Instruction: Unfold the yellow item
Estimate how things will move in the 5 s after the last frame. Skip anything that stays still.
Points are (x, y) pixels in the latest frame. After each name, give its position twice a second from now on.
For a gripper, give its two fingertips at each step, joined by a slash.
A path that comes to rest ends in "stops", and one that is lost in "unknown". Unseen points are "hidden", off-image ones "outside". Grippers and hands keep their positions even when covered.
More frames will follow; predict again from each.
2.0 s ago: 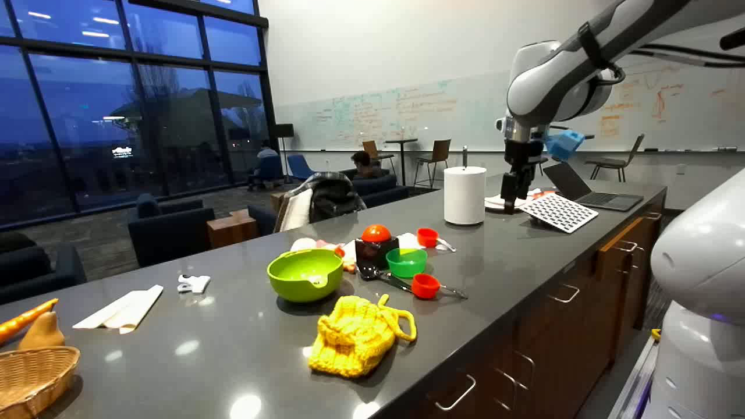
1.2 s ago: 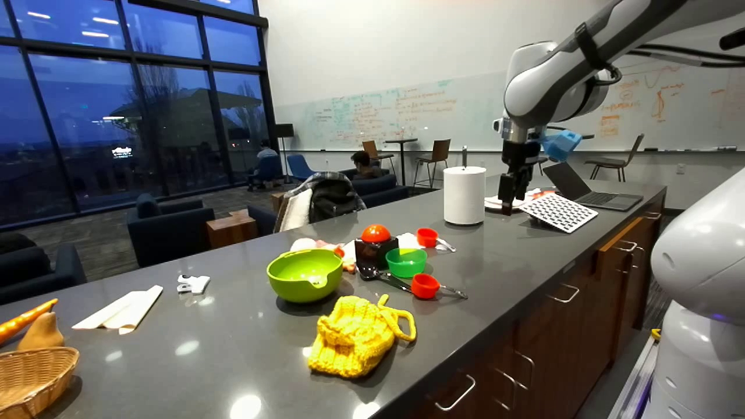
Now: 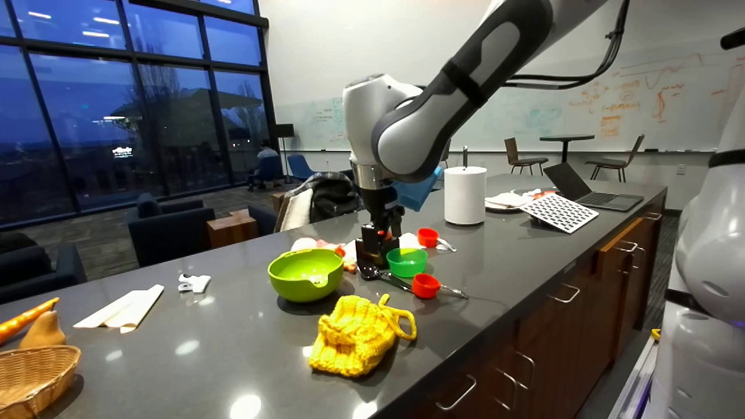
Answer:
yellow knitted cloth: (356, 335) (356, 335) (356, 335) (356, 335) (356, 335) (356, 335) (355, 336) (352, 339) (339, 342) (327, 339) (319, 333)
gripper: (395, 237)/(380, 262) (391, 237)/(376, 262) (394, 256)/(370, 279) (381, 279)/(346, 302) (369, 294)/(332, 318) (360, 313)/(322, 337) (349, 332)/(320, 351) (334, 345)/(329, 349) (319, 342)/(317, 344) (300, 317)/(298, 319) (291, 296)/(289, 298)

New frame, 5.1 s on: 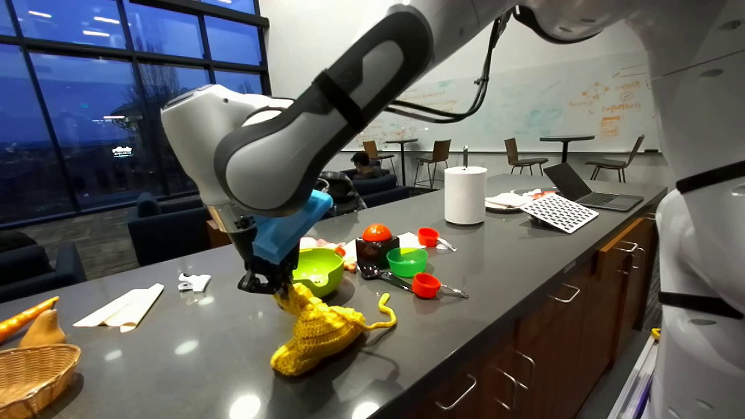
yellow knitted cloth: (318, 332) (312, 326) (315, 311) (341, 270) (364, 272) (386, 275) (388, 303) (366, 312) (319, 329) (283, 351) (275, 358)
gripper: (289, 295)/(287, 297) (281, 285)/(279, 287) (297, 258)/(295, 260) (350, 200)/(348, 202) (387, 167)/(385, 169) (383, 201)/(381, 203) (367, 237)/(366, 239) (326, 261)/(325, 263) (268, 297)/(266, 300) (218, 338)/(216, 340) (211, 348)/(199, 361)

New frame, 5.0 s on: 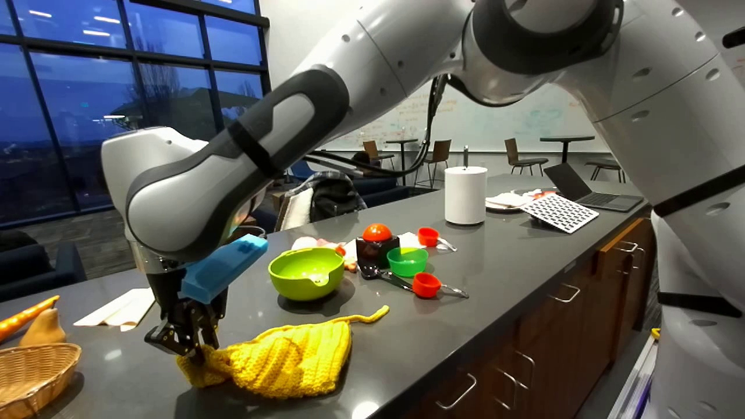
yellow knitted cloth: (275, 358) (274, 361) (273, 363) (272, 364) (272, 365) (272, 366) (271, 369) (281, 367) (310, 358) (336, 349) (336, 349)
gripper: (211, 348)/(199, 361) (225, 312)/(193, 341) (279, 283)/(240, 309) (342, 301)/(302, 322) (359, 324)/(317, 343) (361, 340)/(320, 357) (340, 351)/(325, 356) (339, 348)/(336, 349) (380, 322)/(378, 324) (395, 306)/(378, 320) (390, 285)/(356, 311)

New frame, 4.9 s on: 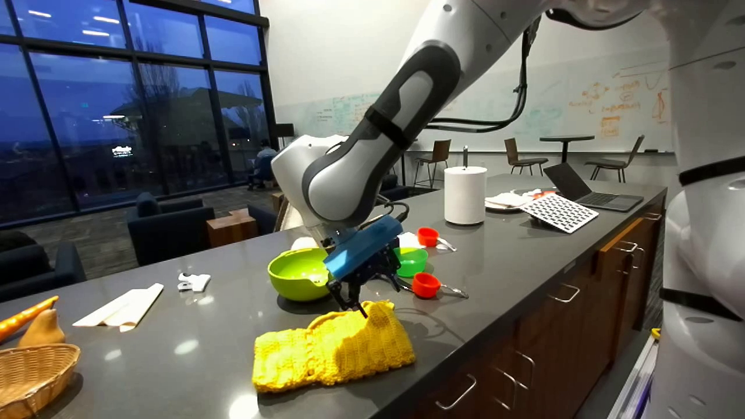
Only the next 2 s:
gripper: (395, 292)/(366, 315) (367, 275)/(329, 296) (360, 259)/(320, 277) (374, 236)/(335, 253) (390, 209)/(353, 222)

